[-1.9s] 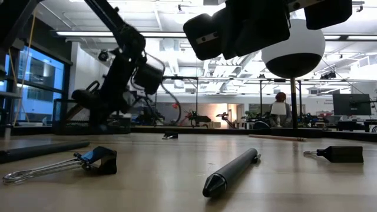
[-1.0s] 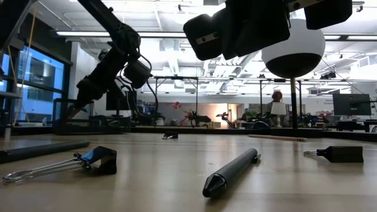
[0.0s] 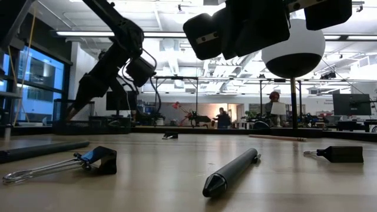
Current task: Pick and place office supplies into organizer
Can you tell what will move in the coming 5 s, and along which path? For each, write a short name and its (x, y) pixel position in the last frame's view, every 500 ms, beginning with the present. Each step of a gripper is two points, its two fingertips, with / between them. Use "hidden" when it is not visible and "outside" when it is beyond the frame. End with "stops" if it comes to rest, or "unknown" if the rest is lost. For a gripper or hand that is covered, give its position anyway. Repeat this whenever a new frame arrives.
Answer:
black mesh desk organizer: (91, 118) (86, 118) (83, 118) (83, 118) (86, 118) (90, 118) (96, 118) stops
bunch of pencils and pens: (79, 107) (73, 105) (70, 105) (70, 105) (72, 102) (75, 99) (79, 100) stops
robot's left gripper: (77, 105)/(75, 107) (70, 104)/(66, 105) (86, 100)/(82, 101) (77, 103)/(74, 106) (73, 125)/(71, 129) (83, 126)/(83, 127) (78, 128)/(78, 128) (72, 128)/(72, 128) (83, 125)/(83, 125) (84, 125)/(84, 125) (84, 123)/(88, 126)
robot's right gripper: (235, 51)/(226, 54) (238, 54)/(230, 56) (241, 57)/(232, 59) (240, 58)/(231, 61) (237, 56)/(229, 59) (236, 55)/(228, 57) (235, 55)/(228, 57) (235, 55)/(228, 57) (237, 57)/(230, 59) stops

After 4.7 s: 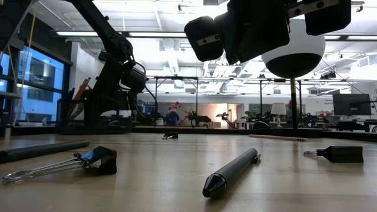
black pen: (42, 151) (42, 151) (42, 151) (42, 151) (42, 151) (42, 151) (42, 151) (42, 151) (43, 151) (50, 150) (63, 142)
bunch of pencils and pens: (77, 101) (78, 101) (79, 102) (82, 104) (85, 106) stops
robot's left gripper: (86, 125)/(87, 125) (83, 123)/(88, 126) (98, 116)/(101, 119) (111, 100)/(114, 103) (115, 83)/(115, 85) (90, 81)/(88, 80) (89, 120)/(100, 121) (80, 113)/(93, 110) (71, 124)/(85, 122) (66, 148)/(78, 151) (66, 151)/(67, 151)
robot's right gripper: (238, 57)/(230, 59) (238, 57)/(230, 59) (236, 56)/(229, 58) (236, 56)/(229, 58) (242, 61)/(234, 62) (249, 57)/(241, 59) outside/(361, 68) outside outside outside outside

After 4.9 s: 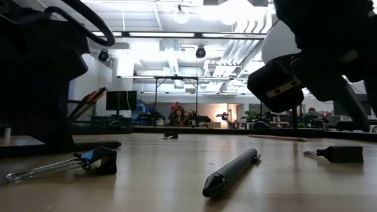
black pen: (59, 149) (79, 112) (99, 75) (123, 44) hidden hidden hidden hidden hidden hidden (228, 4)
robot's left gripper: (66, 151)/(67, 152) (74, 139)/(75, 139) (94, 78)/(94, 78) (132, 44)/(132, 44) outside outside outside outside outside outside outside
robot's right gripper: outside (339, 111)/(328, 114) outside (297, 26)/(293, 29) outside outside outside outside outside outside outside

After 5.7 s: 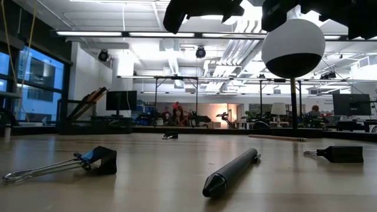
black pen: (233, 7) (230, 9) (224, 8) (178, 23) (152, 42) (129, 54) (106, 66) (100, 72) (96, 71) (90, 79) (86, 95)
robot's left gripper: (244, 11)/outside (250, 5)/(252, 2) (242, 1)/outside (175, 34)/(176, 34) (161, 49)/(161, 49) (122, 61)/(123, 60) (105, 71)/(105, 71) (104, 75)/(105, 75) (94, 83)/(95, 83) (85, 86)/(86, 86) (85, 90)/(88, 91)
robot's right gripper: outside outside outside outside/(288, 10) (294, 26)/(279, 33) (270, 45)/(263, 48) (272, 57)/(263, 60) (273, 64)/(265, 66) (277, 67)/(267, 68) stops

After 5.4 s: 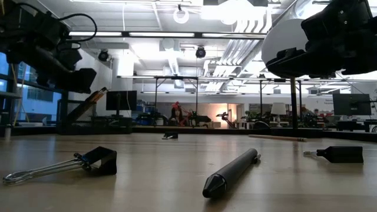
robot's left gripper: (84, 92)/(91, 93) (104, 76)/(107, 74) (123, 49)/(123, 48) (124, 24)/(123, 23) (129, 27)/(129, 27) (126, 13)/(126, 13) (125, 12)/(125, 12) (126, 13)/(125, 13) (139, 61)/(139, 61) (157, 89)/(158, 89) (175, 116)/(186, 111)
robot's right gripper: (277, 67)/(267, 68) (276, 64)/(267, 66) (265, 48)/(259, 50) (227, 58)/(225, 60) (189, 84)/(189, 87) (172, 101)/(175, 103) (168, 115)/(172, 114) (174, 104)/(171, 100) (184, 113)/(181, 110) (210, 121)/(209, 119) (235, 121)/(234, 120)

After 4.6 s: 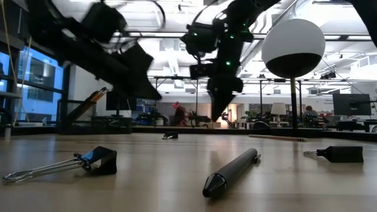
black binder clip: (170, 135) (169, 135) (168, 135) (157, 136) (150, 136) (150, 136) (150, 136) (148, 136) (129, 129) (106, 121) (96, 106)
robot's left gripper: (160, 100)/(162, 99) (174, 123)/(187, 120) (171, 133)/(186, 133) (165, 138)/(175, 140) (153, 135)/(163, 138) (147, 136)/(158, 139) (146, 134)/(157, 139) (148, 136)/(154, 139) (131, 131)/(135, 136) (102, 113)/(105, 120) (90, 101)/(94, 107)
robot's right gripper: (215, 123)/(214, 121) (236, 116)/(236, 115) (238, 104)/(238, 103) (238, 104)/(238, 103) (238, 104)/(237, 103) (238, 104)/(237, 104) (233, 101)/(232, 101) (232, 100)/(232, 100) (233, 100)/(232, 100) (229, 98)/(228, 98) (218, 89)/(216, 88)

